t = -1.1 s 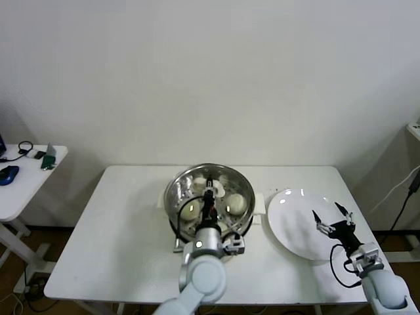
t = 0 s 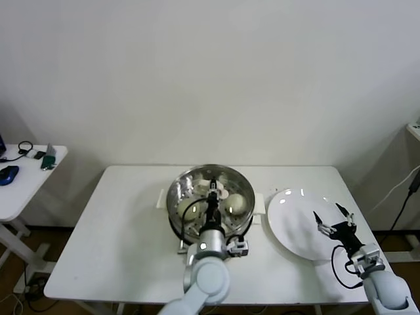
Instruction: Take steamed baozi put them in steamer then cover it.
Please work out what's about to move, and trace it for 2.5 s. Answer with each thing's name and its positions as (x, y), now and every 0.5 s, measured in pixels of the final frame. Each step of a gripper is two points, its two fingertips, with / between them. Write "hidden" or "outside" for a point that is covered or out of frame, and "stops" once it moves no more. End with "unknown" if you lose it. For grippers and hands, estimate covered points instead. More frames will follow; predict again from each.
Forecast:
robot's left gripper: (214, 178)/(214, 179) (212, 178)/(213, 180) (209, 172)/(211, 185) (195, 172)/(200, 190) (149, 168)/(169, 184) (80, 199)/(114, 203)

